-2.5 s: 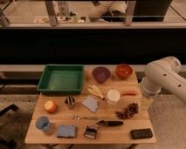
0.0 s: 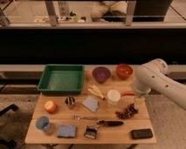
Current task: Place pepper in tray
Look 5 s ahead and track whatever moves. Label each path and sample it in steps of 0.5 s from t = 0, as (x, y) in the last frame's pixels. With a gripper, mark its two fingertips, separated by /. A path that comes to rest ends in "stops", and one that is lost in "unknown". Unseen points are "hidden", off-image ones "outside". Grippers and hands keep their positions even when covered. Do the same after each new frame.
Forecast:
robot's right gripper: (136, 106)/(129, 86) (133, 105)/(125, 86) (125, 100)/(118, 81) (122, 92)/(117, 75) (125, 91)/(123, 75) (130, 91)/(128, 76) (131, 93)/(127, 78) (131, 96)/(127, 81) (129, 99)/(126, 83) (130, 100)/(126, 85) (129, 100)/(126, 86)

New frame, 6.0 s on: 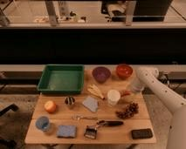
red chili pepper: (129, 93) (128, 97) (128, 95) (124, 95) (119, 96) (114, 94) (108, 93) (102, 91) (96, 89) (91, 88) (85, 86)
robot's right gripper: (129, 100)/(127, 89) (129, 97)/(128, 92) (127, 95)/(127, 94) (126, 93)/(126, 92) (120, 93)/(120, 92) (109, 89)/(108, 88) (92, 90)/(91, 89) (74, 86)/(73, 85) (67, 84)/(67, 83) (74, 83)/(73, 82) (70, 82)/(70, 81)

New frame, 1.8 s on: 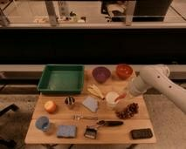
red chili pepper: (122, 96) (116, 95) (110, 93) (104, 92) (99, 90) (93, 89) (87, 87) (81, 85) (76, 84) (70, 82) (67, 81)
robot's right gripper: (124, 95)/(124, 94) (114, 90)/(114, 89) (100, 89)/(99, 88) (81, 88)/(80, 87) (68, 84)/(67, 83) (72, 83)/(71, 82) (71, 82)/(70, 81) (73, 81)/(72, 80) (71, 80)/(70, 79) (70, 79)/(69, 78) (69, 79)/(69, 78)

